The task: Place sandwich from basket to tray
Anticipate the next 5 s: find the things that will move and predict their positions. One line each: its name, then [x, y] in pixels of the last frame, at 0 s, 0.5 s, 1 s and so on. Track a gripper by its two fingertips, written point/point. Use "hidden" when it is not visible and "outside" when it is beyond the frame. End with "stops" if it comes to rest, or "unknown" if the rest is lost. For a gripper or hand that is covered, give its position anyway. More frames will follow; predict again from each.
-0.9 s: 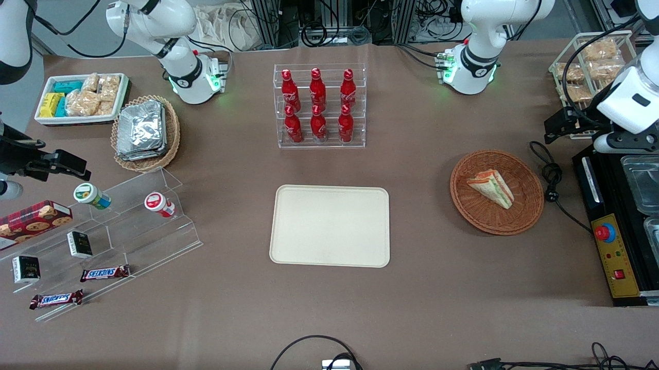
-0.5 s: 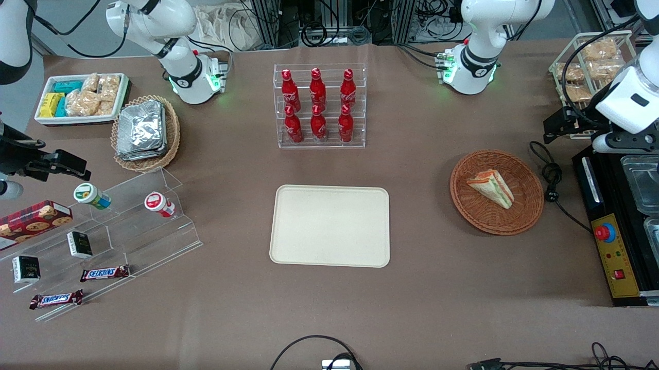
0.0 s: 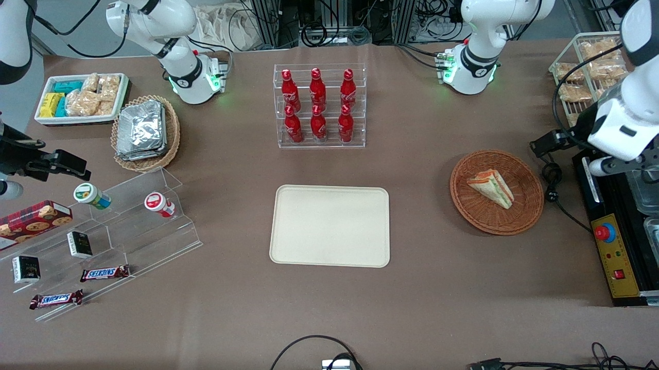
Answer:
triangular sandwich: [492, 188] [492, 188] [492, 188] [492, 188] [492, 188] [492, 188] [493, 189] [495, 190] [495, 194] [476, 200] [436, 206]
gripper: [538, 154]/[577, 146] [517, 174]/[548, 161] [502, 183]/[528, 167] [494, 187]/[516, 171] [489, 190]/[509, 173] [479, 193]/[499, 176] [480, 191]/[494, 180] [484, 189]/[496, 181] [494, 183]/[503, 179] [465, 187]/[475, 185] [430, 190]/[441, 192]

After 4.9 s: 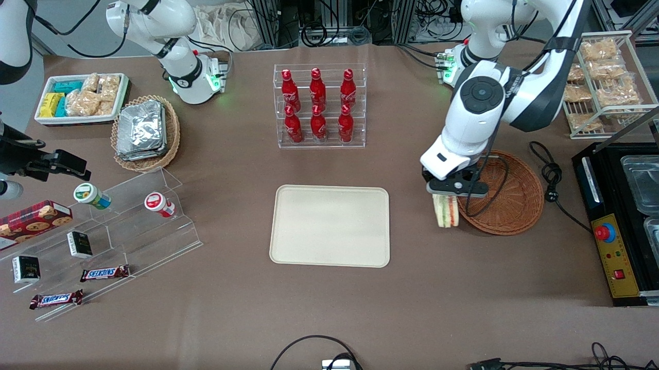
triangular sandwich: [445, 205] [410, 210] [379, 215] [371, 218] [369, 219] [368, 218] [365, 216] hidden [364, 216] stops
gripper: [439, 190]/[449, 190] [397, 192]/[407, 194] [375, 201]/[385, 204] [368, 207]/[378, 210] [366, 208]/[375, 211] [364, 207]/[374, 210] [358, 205]/[379, 210] [357, 212]/[385, 218] [385, 231]/[418, 231] [448, 234]/[485, 227] [472, 225]/[510, 218]

